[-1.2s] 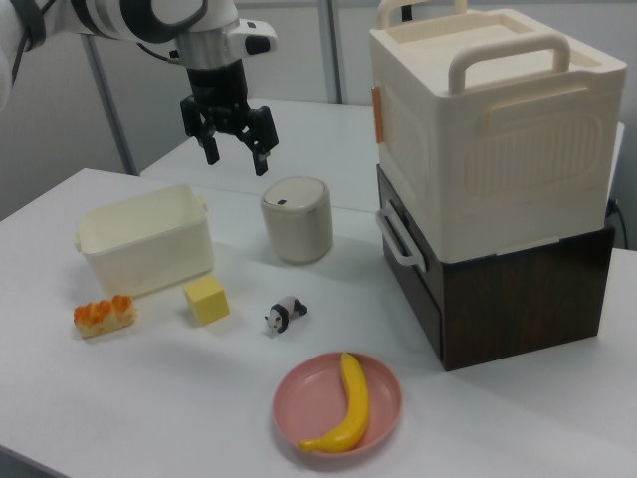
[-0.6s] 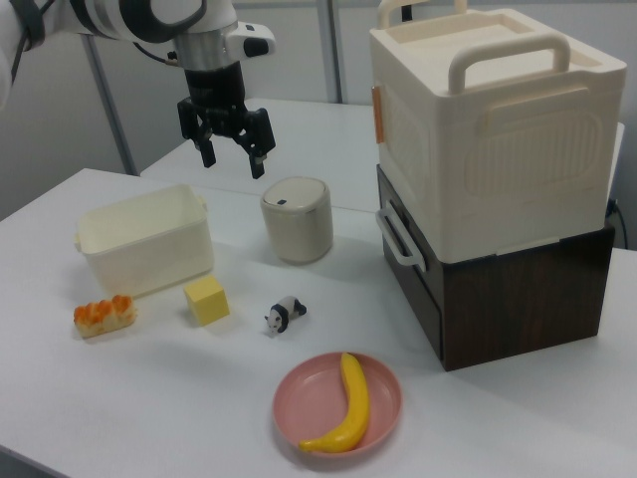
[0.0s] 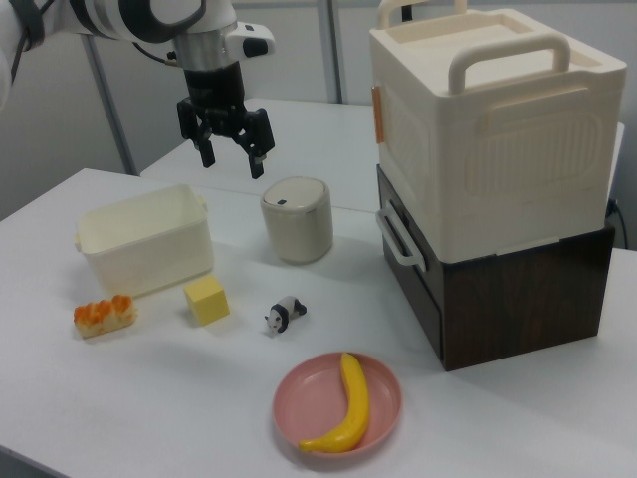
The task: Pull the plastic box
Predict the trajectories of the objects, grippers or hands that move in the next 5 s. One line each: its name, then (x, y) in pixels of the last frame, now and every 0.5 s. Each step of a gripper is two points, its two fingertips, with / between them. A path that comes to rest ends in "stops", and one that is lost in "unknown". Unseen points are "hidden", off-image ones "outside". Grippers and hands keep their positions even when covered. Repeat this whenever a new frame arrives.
white plastic box: (145, 240) (145, 240) (145, 240) (145, 240) (145, 240) (149, 244) (152, 248) (156, 253) stops
gripper: (257, 176)/(212, 167) (234, 186)/(189, 177) (199, 189)/(152, 184) (179, 198)/(132, 202) (170, 217)/(125, 227) (167, 223)/(125, 238) (182, 237)/(140, 252) (199, 235)/(157, 251) (197, 199)/(152, 207) (237, 187)/(192, 184) unknown

